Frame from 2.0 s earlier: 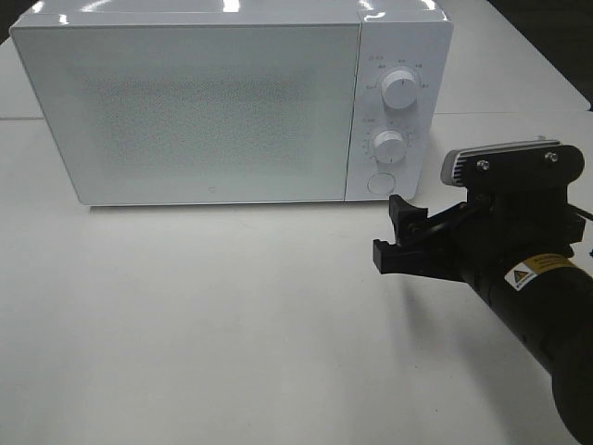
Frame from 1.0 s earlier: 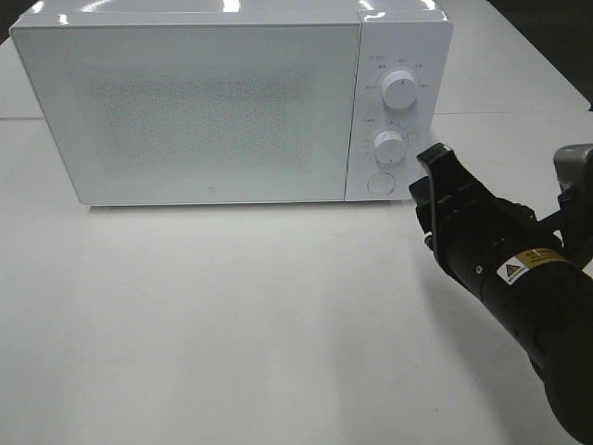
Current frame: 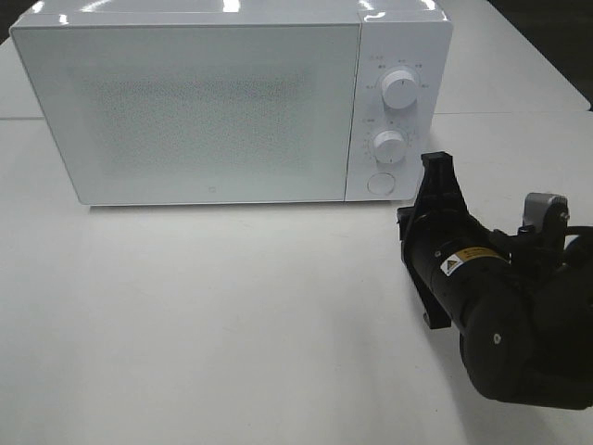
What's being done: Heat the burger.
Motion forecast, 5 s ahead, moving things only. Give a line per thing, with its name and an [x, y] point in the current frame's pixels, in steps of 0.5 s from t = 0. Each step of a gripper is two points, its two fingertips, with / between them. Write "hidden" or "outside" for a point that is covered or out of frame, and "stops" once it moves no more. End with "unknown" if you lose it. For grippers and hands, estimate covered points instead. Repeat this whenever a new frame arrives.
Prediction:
white microwave door: [197, 115] [197, 115] [197, 115] [197, 115] [197, 115] [197, 115] [190, 139] [149, 180] [117, 200] [100, 210] [100, 210]
right gripper: [401, 211]/[402, 218] [392, 200]/[393, 207] [384, 189]/[384, 196] [381, 184]/[381, 191] [379, 181]/[380, 188] [377, 180]/[378, 187] [375, 179]/[376, 186] [374, 179]/[375, 185] [376, 178]/[377, 185] [376, 182]/[377, 191] [371, 191]/[371, 208]

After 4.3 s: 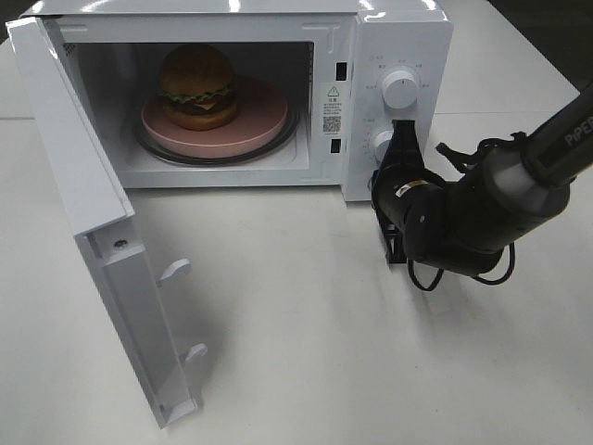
right gripper: [378, 178]/[379, 184] [373, 187]/[374, 201] [368, 197]/[368, 218] [386, 220]/[390, 226] [420, 253]/[430, 228] [419, 258]/[428, 219] [410, 257]/[416, 207] [383, 244]/[389, 190] [334, 217]/[341, 171] [287, 195]/[295, 153] [257, 179]/[263, 138]

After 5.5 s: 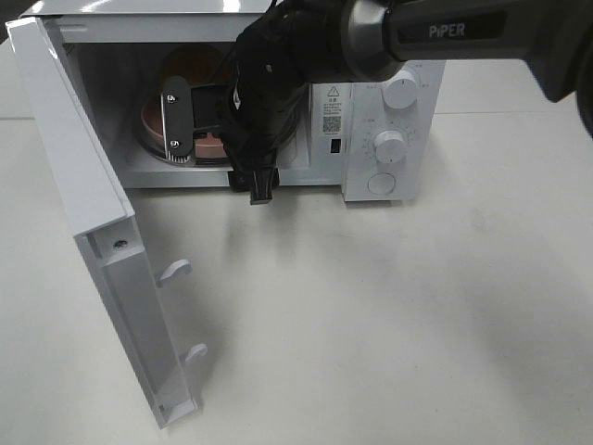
pink plate: [214, 117] [214, 117] [216, 120] [227, 126] [227, 138] [232, 153] [270, 171] [312, 189] [377, 205] [458, 209] [529, 211]
burger with lettuce and cheese: [197, 87] [197, 87] [200, 89] [212, 93] [212, 102] [218, 112] [260, 126] [304, 139] [359, 147] [435, 143] [515, 146]
right gripper: [233, 172]/[238, 132] [224, 172]/[230, 133] [227, 156]/[229, 146] [232, 162]/[233, 154] [241, 179]/[242, 172] [258, 200]/[259, 192] [303, 225]/[304, 216] [353, 250]/[354, 240] [422, 279]/[421, 265] [500, 297]/[494, 273] outside

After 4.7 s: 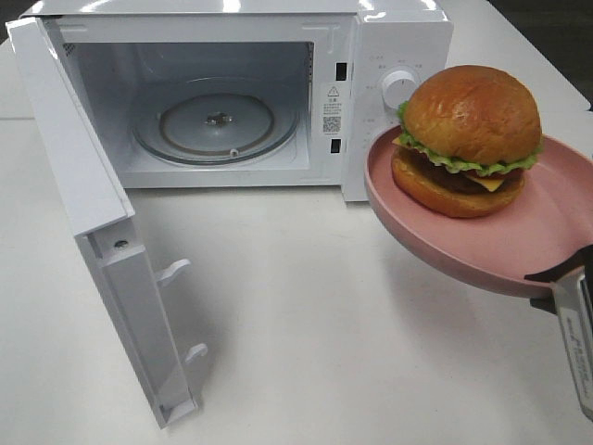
pink plate: [491, 210] [555, 212] [591, 214] [591, 215] hidden hidden hidden [591, 317] [591, 326] [591, 331] [591, 333]
burger with lettuce and cheese: [468, 142] [546, 149] [591, 154] hidden hidden hidden hidden hidden hidden hidden hidden
right gripper: [531, 302]/[525, 277] outside outside outside outside [591, 326]/[591, 311] [591, 332]/[591, 317] [573, 343]/[574, 329] [542, 359]/[545, 346] [527, 367]/[535, 348] [510, 355]/[523, 322]

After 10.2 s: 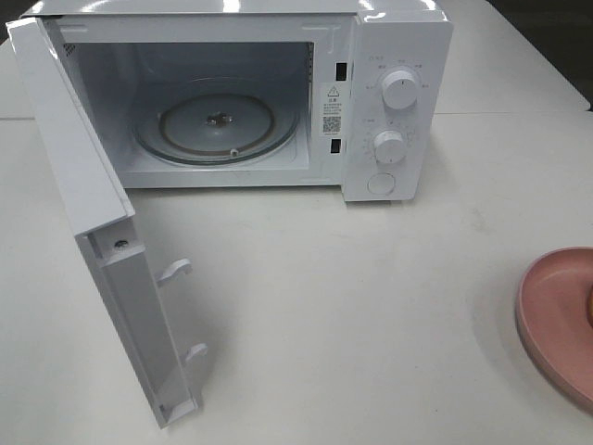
white microwave door: [100, 210] [100, 210] [100, 210] [100, 210] [100, 210] [100, 210] [144, 186] [187, 146] [197, 121] [197, 118] [197, 117]
left gripper: outside outside outside outside outside [31, 158]/[35, 169] [101, 145]/[106, 156] [196, 126]/[200, 135] [270, 95]/[275, 103] [297, 83]/[303, 90] [300, 82]/[305, 88]

